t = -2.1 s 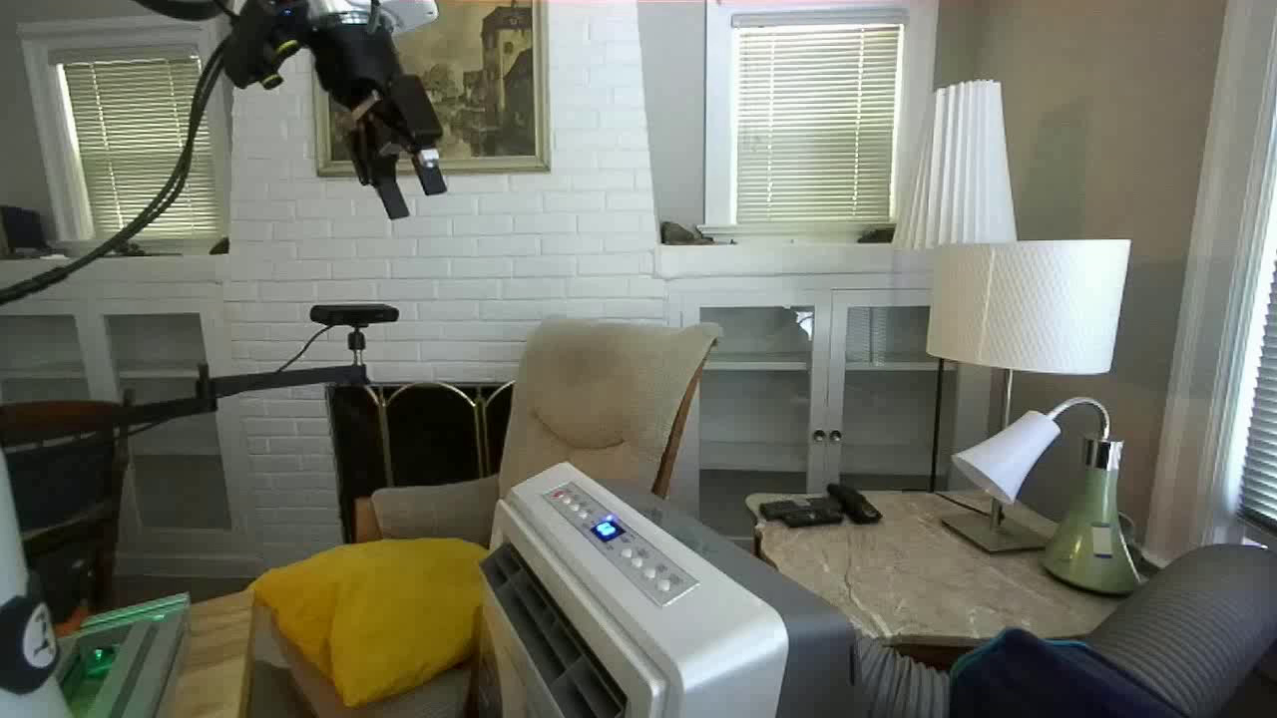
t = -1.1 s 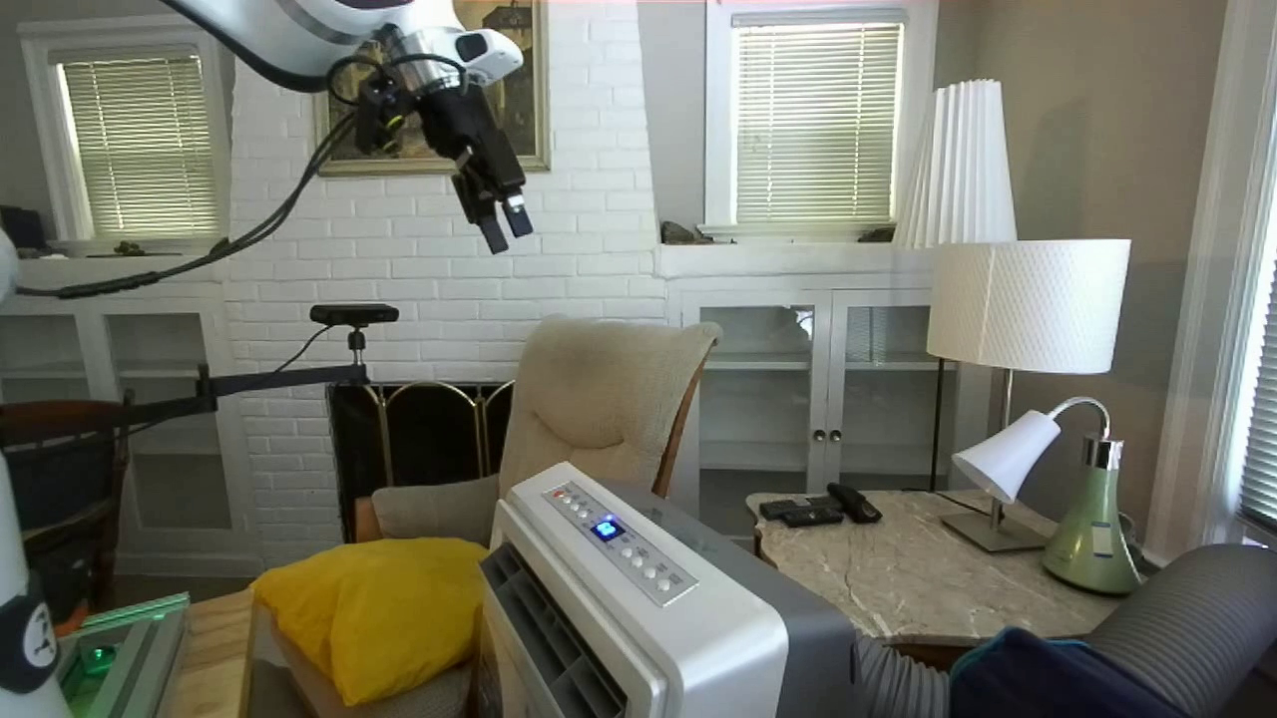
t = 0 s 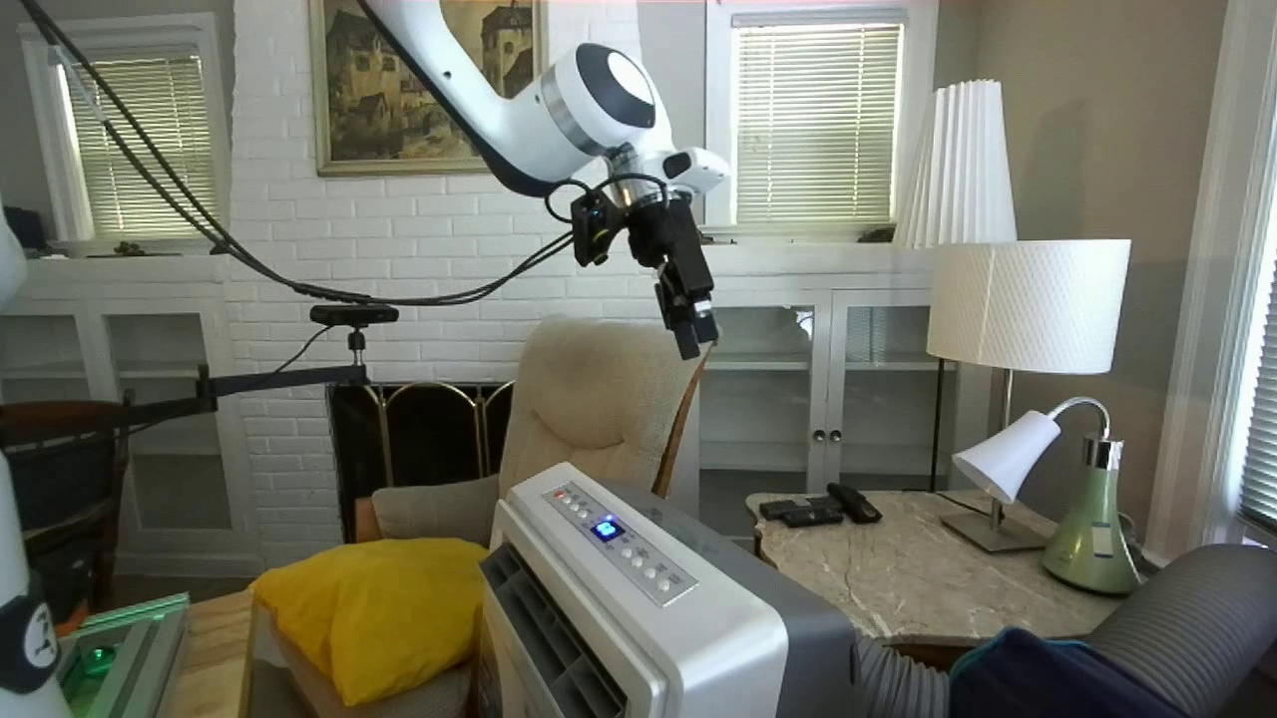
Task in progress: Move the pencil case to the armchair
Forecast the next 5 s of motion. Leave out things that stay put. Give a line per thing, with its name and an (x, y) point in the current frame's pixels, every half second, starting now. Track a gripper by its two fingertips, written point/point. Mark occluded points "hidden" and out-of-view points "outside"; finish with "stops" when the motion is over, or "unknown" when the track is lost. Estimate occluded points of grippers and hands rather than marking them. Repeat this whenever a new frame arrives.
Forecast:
gripper: (710, 340)/(694, 356) (819, 376)/(790, 397) (866, 413)/(830, 436) (871, 422)/(831, 445) (945, 492)/(887, 505) (961, 527)/(901, 528) (943, 539)/(887, 542) (980, 559)/(924, 559) (1027, 582)/(968, 587) (1049, 606)/(997, 615) (1054, 619)/(1006, 633)

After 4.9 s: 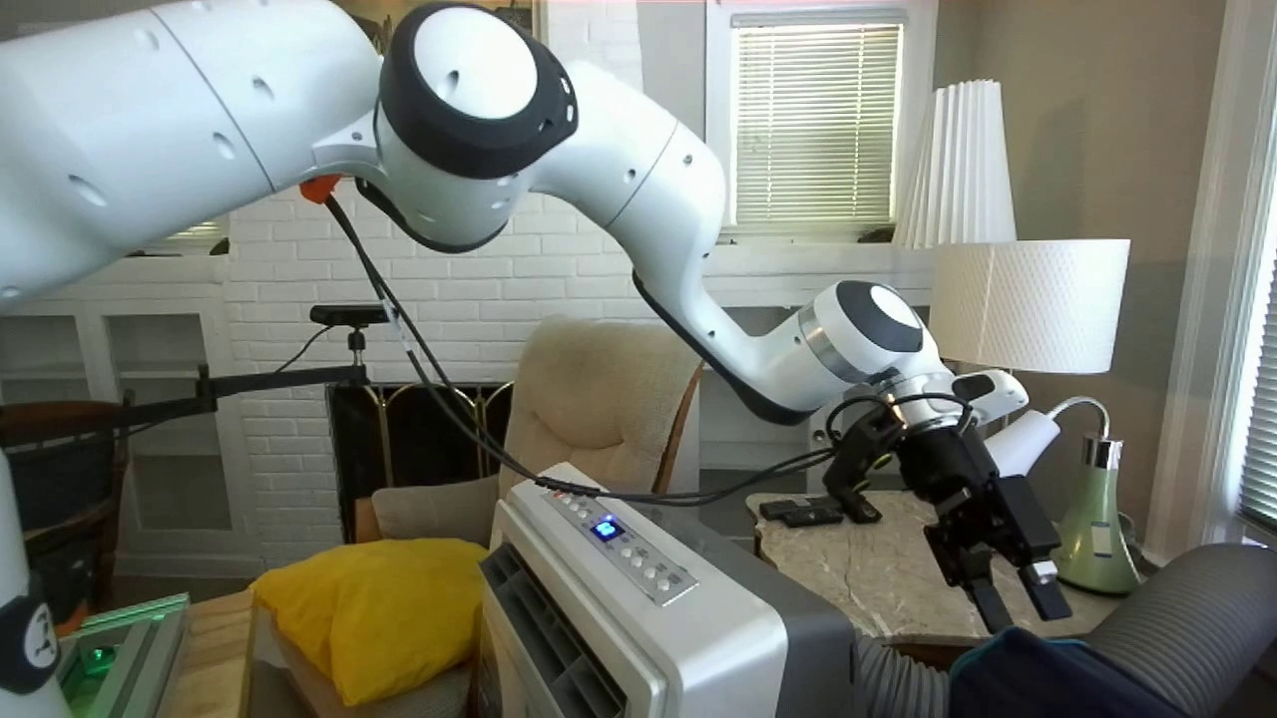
navy cylindrical pencil case with teal trim: (1066, 690) (1066, 690) (1067, 690) (1082, 684) (1126, 666) (1145, 626) (1109, 566) (993, 475) (1008, 437) (902, 390) (702, 335)
gripper: (1056, 614)/(1005, 629) (1053, 628)/(1004, 645) (1051, 644)/(1024, 653) (1047, 650)/(1044, 651) (1102, 628)/(1099, 629) (1159, 521)/(1154, 523) (1070, 374)/(1065, 375) (1013, 249)/(1008, 252) (993, 132)/(989, 135) (840, 97)/(837, 100) (687, 92)/(685, 95)

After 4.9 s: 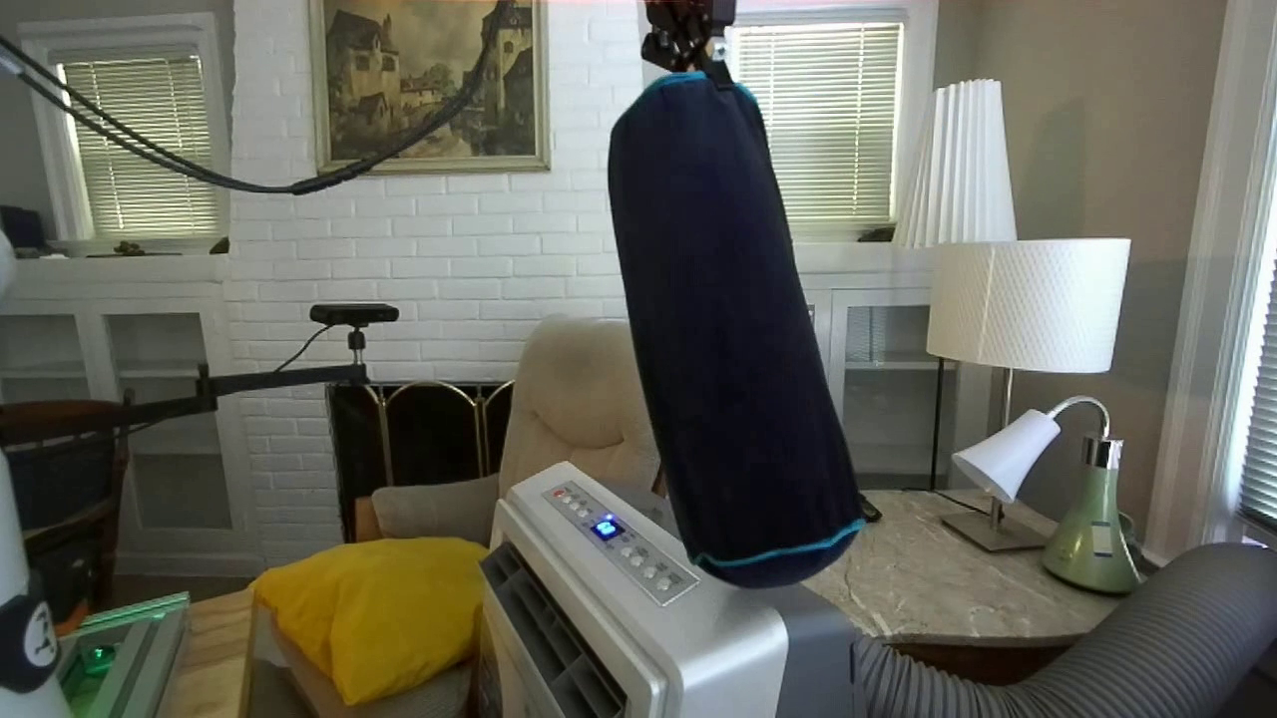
navy cylindrical pencil case with teal trim: (726, 335) (639, 334) (620, 341) (621, 341) (571, 311) (544, 306) (518, 302) (492, 299) (472, 323) (460, 336) (465, 345)
gripper: (722, 89)/(719, 92) (618, 105)/(616, 108) (608, 111)/(606, 114) (603, 116)/(601, 118) (552, 118)/(551, 120) (486, 119)/(485, 121) (472, 127)/(471, 128) (470, 164)/(468, 165) (451, 198)/(449, 198) (452, 201)/(450, 202) (454, 228)/(453, 229)

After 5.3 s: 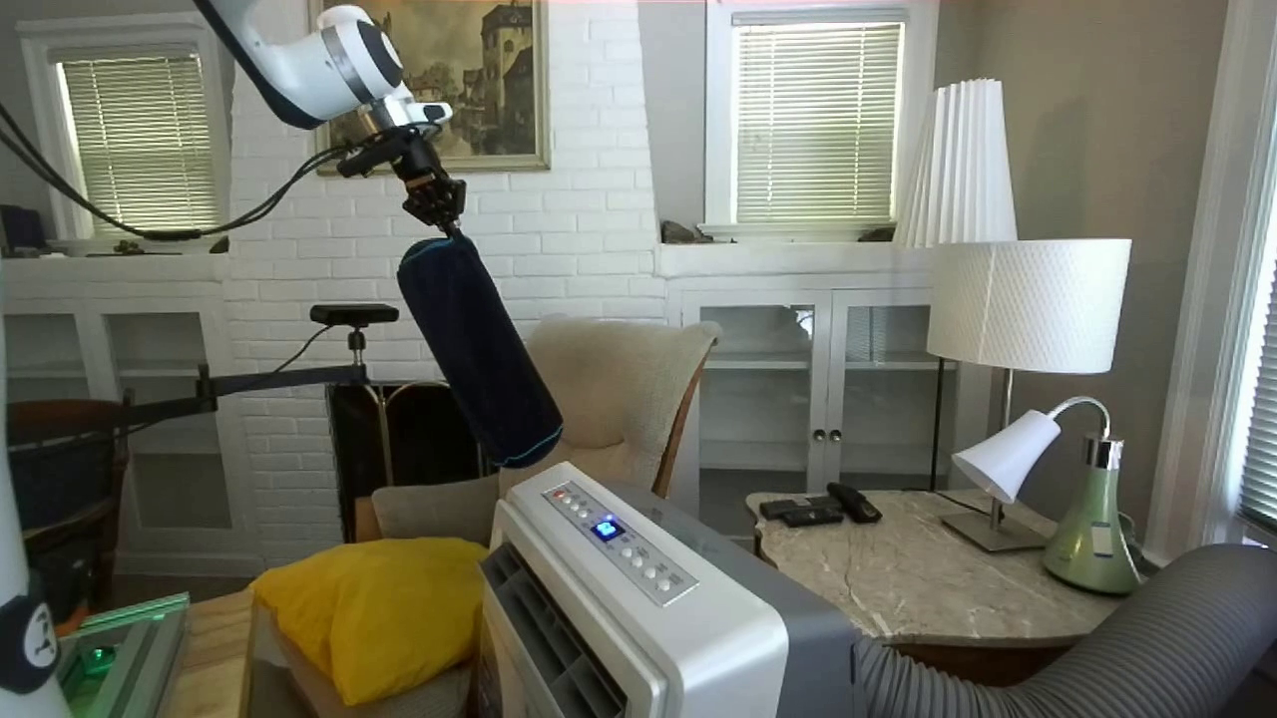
navy cylindrical pencil case with teal trim: (479, 351) (472, 386) (480, 396) (477, 408) (485, 433) (485, 451) (485, 469) (486, 473) (483, 479) (477, 485) (477, 488)
gripper: (461, 241)/(460, 242) (466, 280)/(464, 281) (467, 286)/(466, 287) (470, 302)/(469, 303) (478, 329)/(477, 329) (482, 352)/(480, 353) (487, 369)/(486, 370) (493, 379)/(492, 379) (483, 387)/(482, 387) (471, 397)/(470, 397) (473, 397)/(472, 397)

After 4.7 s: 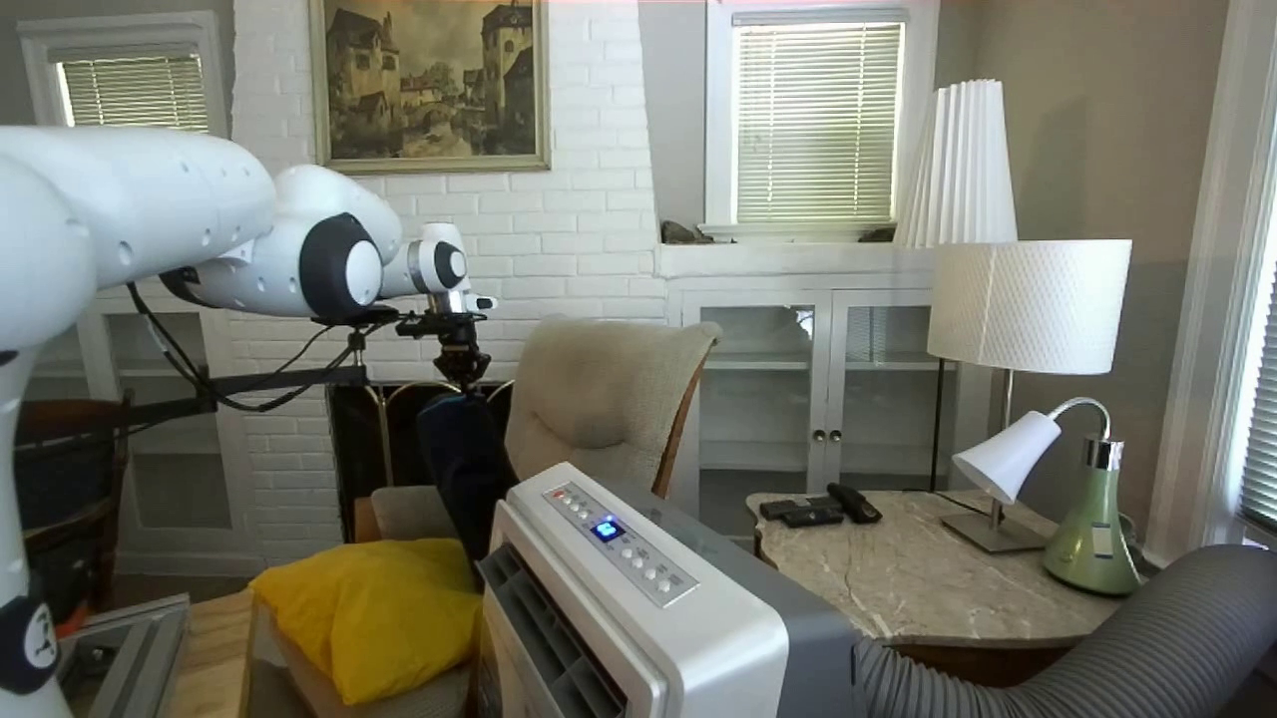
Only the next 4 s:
navy cylindrical pencil case with teal trim: (475, 487) (478, 488) (480, 489) (483, 491) (482, 497) (481, 502) (486, 506) stops
gripper: (471, 397)/(470, 397) (477, 396)/(476, 396) (488, 397)/(487, 397) (485, 404)/(484, 404) (497, 409)/(483, 408) (513, 399)/(481, 398) (527, 385)/(493, 385) (533, 362)/(501, 365) (535, 335)/(508, 341)

